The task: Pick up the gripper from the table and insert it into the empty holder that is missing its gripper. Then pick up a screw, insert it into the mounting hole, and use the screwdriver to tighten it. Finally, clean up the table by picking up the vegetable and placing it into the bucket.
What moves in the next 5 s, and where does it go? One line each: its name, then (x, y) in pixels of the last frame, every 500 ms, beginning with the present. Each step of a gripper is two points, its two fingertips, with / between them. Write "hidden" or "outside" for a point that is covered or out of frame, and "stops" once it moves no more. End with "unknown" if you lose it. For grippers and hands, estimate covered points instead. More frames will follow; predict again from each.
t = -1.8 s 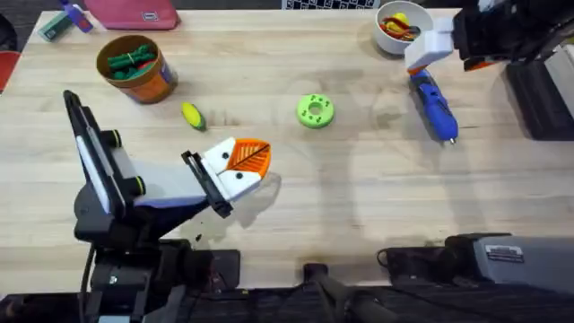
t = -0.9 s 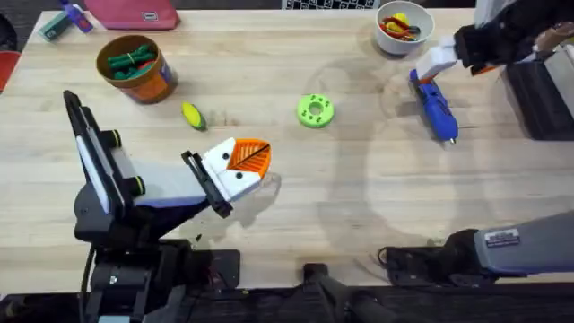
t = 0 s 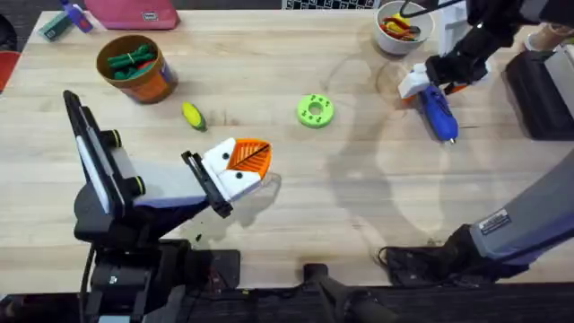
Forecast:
blue electric screwdriver: (435, 106) (434, 105) (435, 98) (444, 63) (453, 28) (445, 0) (370, 0) (298, 6) (236, 21) (200, 34) (209, 55)
robot's right gripper: (411, 98)/(446, 91) (412, 102)/(447, 96) (428, 100)/(428, 100) (431, 105)/(431, 105) (482, 21)/(482, 21) outside outside outside outside outside (179, 25)/(179, 25)

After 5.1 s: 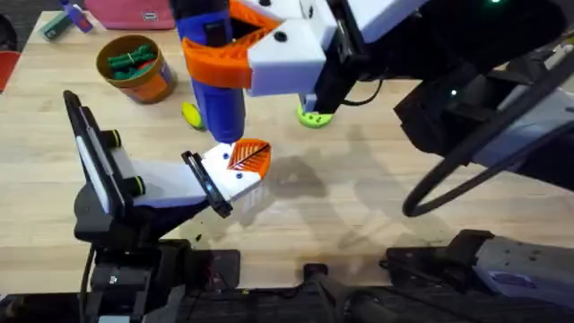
blue electric screwdriver: (211, 59) (202, 68) (193, 69) (190, 72) (189, 73) (188, 76) (188, 77) (186, 75) (174, 62) (162, 48) (183, 39)
robot's right gripper: (179, 29)/(179, 29) (173, 55)/(173, 55) (168, 62)/(168, 62) (165, 70)/(165, 70) (166, 72)/(166, 72) (168, 80)/(168, 80) (168, 79)/(168, 79) (168, 82)/(168, 82) (171, 83)/(171, 83) (144, 66)/(144, 66) (132, 10)/(132, 10)

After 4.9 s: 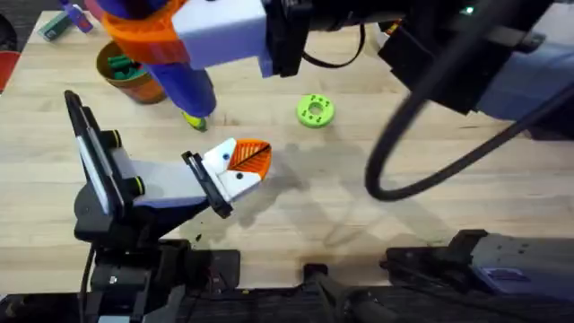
blue electric screwdriver: (152, 38) (304, 44) (395, 81) (404, 108) (390, 114) stops
robot's left gripper: (272, 149)/(272, 149) (272, 148)/(272, 148) (272, 148)/(272, 148) (272, 148)/(272, 148) (272, 148)/(272, 148) (257, 129)/(288, 169) (224, 101)/(267, 128) (169, 72)/(224, 77) (165, 82)/(213, 73) (180, 117)/(216, 99) (200, 118)/(203, 117)
robot's right gripper: outside (291, 36)/(291, 36) (392, 90)/(392, 90) (381, 113)/(381, 113) (380, 130)/(381, 96) (374, 97)/(395, 53) (356, 71)/(403, 52) stops

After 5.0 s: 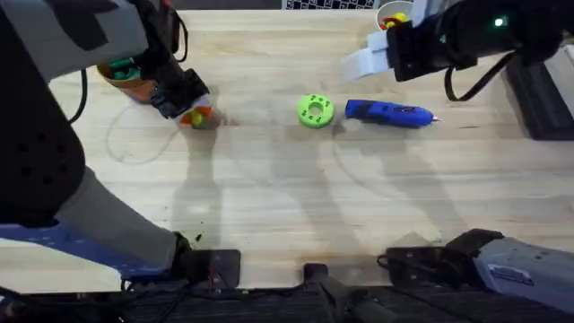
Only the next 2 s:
yellow toy corn cob: (196, 118) (168, 90) (141, 62) (128, 48) (136, 53)
robot's left gripper: (200, 118)/(203, 117) (188, 83)/(188, 83) (109, 21)/(109, 21) (132, 48)/(133, 48) (99, 50)/(145, 37)

